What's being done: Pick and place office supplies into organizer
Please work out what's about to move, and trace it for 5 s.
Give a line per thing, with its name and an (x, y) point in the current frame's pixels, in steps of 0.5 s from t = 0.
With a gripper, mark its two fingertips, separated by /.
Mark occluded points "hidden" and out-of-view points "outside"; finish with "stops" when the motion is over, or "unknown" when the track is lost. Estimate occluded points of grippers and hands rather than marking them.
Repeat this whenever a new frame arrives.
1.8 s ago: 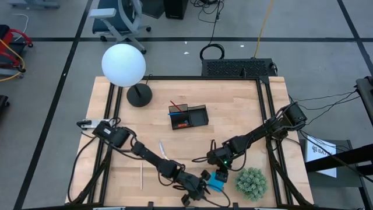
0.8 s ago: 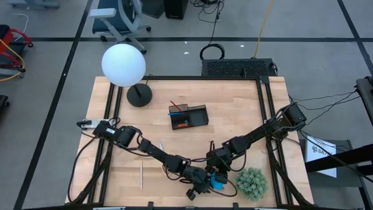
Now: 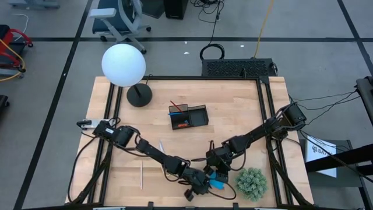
blue sticky note pad: (217, 181) (215, 172) (212, 160) (210, 148) (203, 125) (203, 120) (202, 114) (202, 109) (201, 110) stops
robot's left gripper: (211, 188)/(208, 192) (207, 179)/(205, 182) (200, 171)/(197, 174) (197, 166)/(194, 170) (182, 140)/(181, 145) (164, 127)/(164, 132) (162, 125)/(162, 131) (167, 118)/(167, 124) (167, 110)/(167, 115) (167, 109)/(167, 114) (167, 107)/(167, 112)
robot's right gripper: (218, 181)/(218, 181) (214, 175)/(214, 175) (213, 163)/(213, 163) (211, 151)/(211, 151) (204, 129)/(204, 129) (199, 109)/(199, 109) (204, 108)/(204, 107) (201, 110)/(201, 110) (201, 110)/(201, 110) (201, 112)/(201, 112) (198, 112)/(198, 112)

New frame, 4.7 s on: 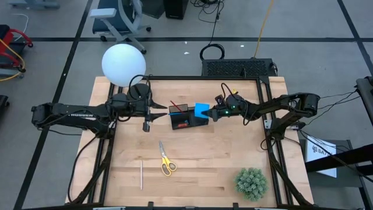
blue sticky note pad: (201, 111) (198, 113) (196, 113) (196, 114) (197, 116) stops
robot's left gripper: (167, 108)/(167, 113) (167, 107)/(167, 112) (167, 107)/(167, 113) (167, 107)/(167, 113) (167, 107)/(167, 113) (167, 107)/(167, 113) (168, 111)/(167, 116) (163, 122)/(162, 127) (160, 139)/(158, 144) (155, 154)/(152, 158) (160, 163)/(156, 167)
robot's right gripper: (201, 112)/(201, 112) (195, 114)/(195, 114) (195, 113)/(195, 113) (194, 115)/(196, 114) (196, 112)/(197, 110) (195, 108)/(197, 105) (194, 105)/(196, 102) (192, 110)/(194, 106) (192, 115)/(192, 110) stops

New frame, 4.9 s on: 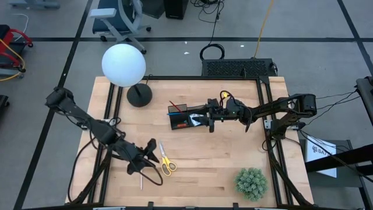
yellow-handled scissors: (166, 160) (166, 160) (166, 160) (166, 160) (166, 160) (166, 161) (166, 159) (166, 151) (163, 139) (163, 127) (164, 116)
robot's left gripper: (159, 162)/(156, 165) (162, 168)/(158, 171) (163, 172)/(159, 174) (166, 171)/(162, 174) (167, 168)/(163, 172) (164, 171)/(164, 171) (166, 168)/(166, 169) (166, 163)/(166, 163) (166, 152)/(166, 152) (167, 138)/(167, 138) (170, 125)/(170, 125)

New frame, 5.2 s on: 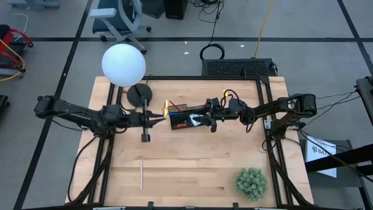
yellow-handled scissors: (165, 111) (164, 106) (170, 104) (174, 105) (175, 105) (178, 107) (181, 109) stops
robot's left gripper: (166, 118)/(166, 118) (164, 111)/(164, 111) (170, 109)/(170, 109) (175, 109)/(175, 109) (175, 107)/(175, 110) (175, 106)/(175, 110) (172, 111)/(172, 116) (163, 118)/(163, 123) (153, 134)/(152, 140) (148, 154)/(145, 158) (142, 163)/(138, 166)

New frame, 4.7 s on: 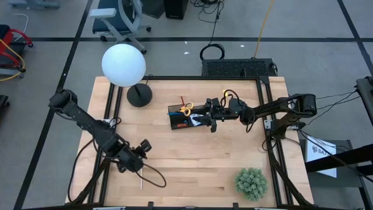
white pencil: (141, 175) (141, 175) (141, 175) (141, 175) (141, 175) (141, 175) (142, 175) (144, 174) (146, 173) (150, 170) (156, 160)
robot's left gripper: (147, 158)/(143, 161) (141, 163)/(137, 166) (142, 168)/(137, 170) (144, 173)/(139, 175) (143, 176)/(138, 177) (142, 177)/(139, 177) (141, 177)/(141, 178) (142, 178)/(142, 178) (144, 177)/(144, 177) (149, 173)/(148, 173) (157, 162)/(157, 162)

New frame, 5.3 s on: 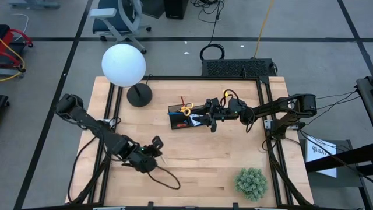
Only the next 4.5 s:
white pencil: (159, 152) (167, 134) (174, 116) (179, 102) (173, 102) (172, 105) (171, 108) (171, 112) stops
robot's left gripper: (161, 154)/(160, 154) (170, 135)/(170, 135) (176, 115)/(176, 115) (180, 103)/(180, 103) (172, 103)/(172, 103) (172, 104)/(172, 104) (172, 103)/(173, 106) (171, 102)/(172, 106) (163, 105)/(164, 109) (154, 107)/(154, 112)
robot's right gripper: (192, 117)/(192, 112) (193, 119)/(192, 114) (193, 120)/(192, 115) (193, 120)/(192, 115) (193, 120)/(192, 114) (193, 120)/(192, 114) (193, 120)/(192, 114) (193, 120)/(192, 114) (196, 119)/(194, 113) (221, 122)/(217, 115)

